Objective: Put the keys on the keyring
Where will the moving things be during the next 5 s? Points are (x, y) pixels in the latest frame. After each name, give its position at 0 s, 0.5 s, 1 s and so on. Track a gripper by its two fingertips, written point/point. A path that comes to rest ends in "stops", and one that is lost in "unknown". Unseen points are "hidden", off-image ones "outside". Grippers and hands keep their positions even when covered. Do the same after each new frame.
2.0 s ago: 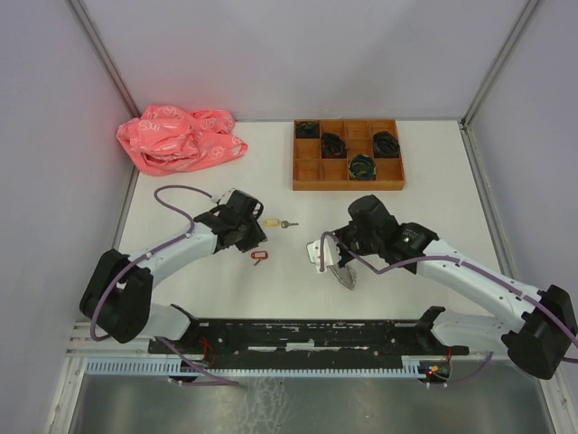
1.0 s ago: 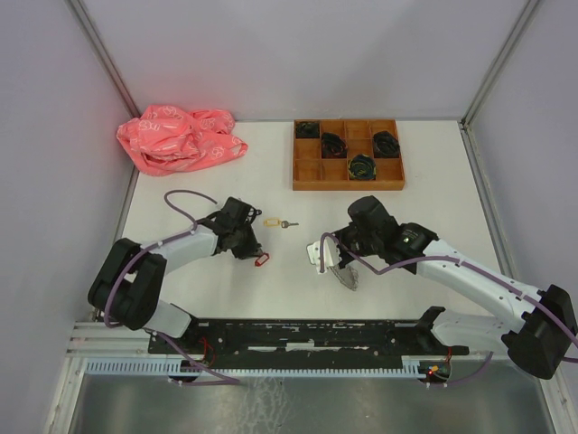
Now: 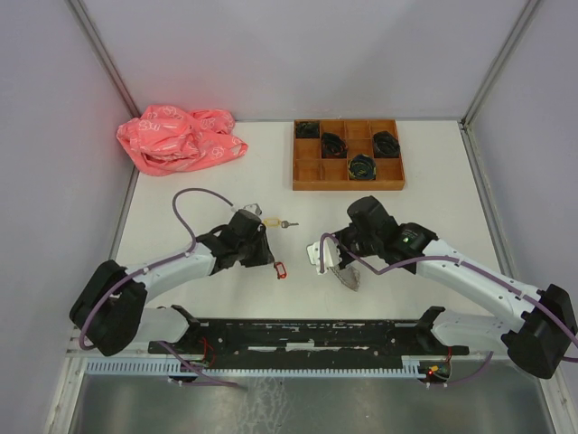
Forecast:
key with red tag: (280, 269) (280, 269) (280, 269) (280, 269) (280, 269) (281, 268) (288, 260) stops
robot's left gripper: (266, 260)/(273, 259) (269, 258)/(276, 261) (275, 256)/(280, 261) (276, 257)/(280, 261) (281, 258)/(283, 261) (283, 261)/(283, 261) (291, 249)/(291, 249) stops

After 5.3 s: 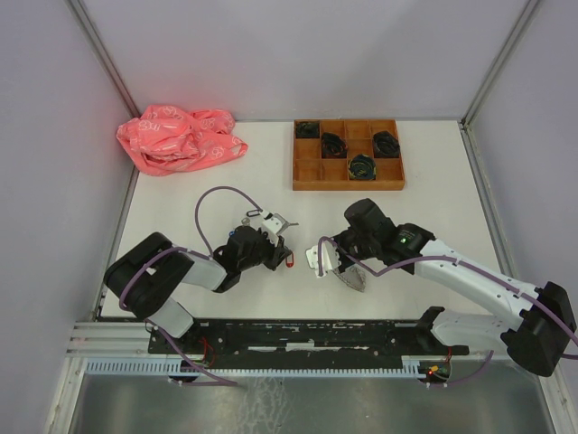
key with red tag: (289, 259) (291, 258) (294, 257) (297, 252) (301, 244) (305, 246) (305, 247) hidden hidden hidden hidden
large metal keyring with blue handle: (350, 276) (351, 276) (351, 276) (352, 276) (351, 274) (342, 270) (337, 268) stops
robot's left gripper: (289, 249)/(291, 251) (290, 248)/(293, 251) (293, 249)/(293, 250) (295, 244)/(295, 244) (298, 239)/(298, 239) (303, 246)/(303, 246) (304, 243)/(304, 243) (307, 244)/(307, 244) stops
robot's right gripper: (328, 249)/(328, 249) (328, 250)/(328, 250) (328, 250)/(328, 250) (328, 250)/(328, 250) (330, 247)/(330, 247) (328, 239)/(328, 239) (324, 239)/(324, 239) stops

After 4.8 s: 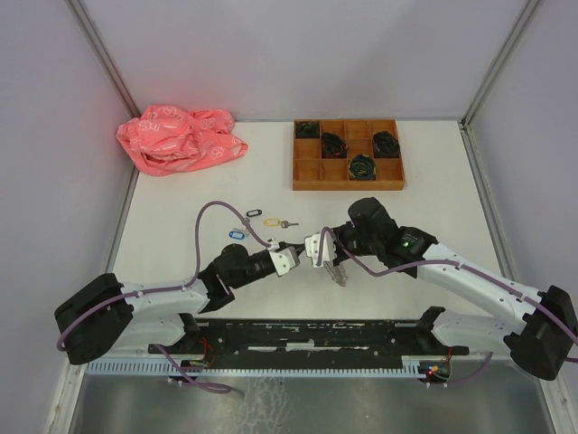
large metal keyring with blue handle: (336, 267) (337, 268) (336, 267) (335, 268) (329, 265) (321, 260) (314, 253) (306, 252) stops
robot's left gripper: (310, 244)/(310, 244) (311, 244)/(311, 244) (314, 243)/(314, 243) (312, 243)/(312, 243) (307, 239)/(307, 239) (309, 239)/(309, 239) (308, 235)/(308, 235) (294, 227)/(298, 231) (292, 233)/(297, 244) (302, 232)/(305, 242) (306, 236)/(307, 237)
robot's right gripper: (320, 241)/(320, 241) (320, 242)/(320, 242) (318, 242)/(318, 242) (318, 242)/(318, 242) (317, 241)/(317, 241) (315, 242)/(315, 242) (313, 234)/(313, 234) (310, 233)/(310, 233) stops

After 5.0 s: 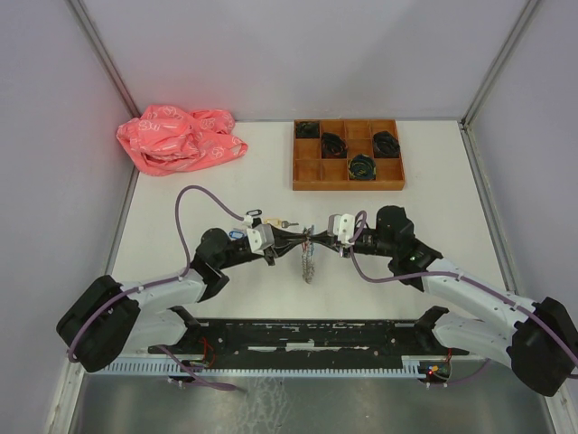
large metal keyring with blue handle: (308, 256) (310, 260) (312, 264) (313, 268) (314, 270) (313, 265) (310, 255) (312, 259) (314, 262) (316, 257) (313, 262)

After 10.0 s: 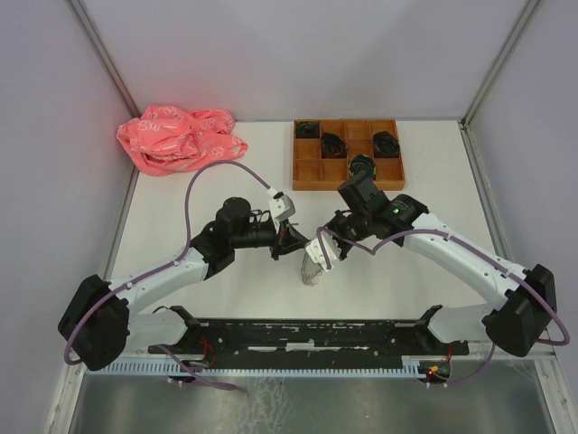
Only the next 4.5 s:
robot's left gripper: (310, 244)/(310, 244) (307, 242)/(307, 242) (306, 243)/(306, 243) (288, 231)/(297, 242) (293, 235)/(303, 251) (304, 244)/(316, 264) (307, 245)/(320, 263) (310, 251)/(314, 256) (306, 249)/(310, 254) (304, 249)/(308, 254)
robot's right gripper: (318, 239)/(318, 239) (318, 242)/(318, 242) (312, 242)/(312, 242) (316, 239)/(316, 239) (319, 234)/(319, 234) (315, 234)/(315, 234) (315, 234)/(315, 234) (315, 234)/(315, 234) (316, 230)/(321, 221) (315, 236)/(324, 227)

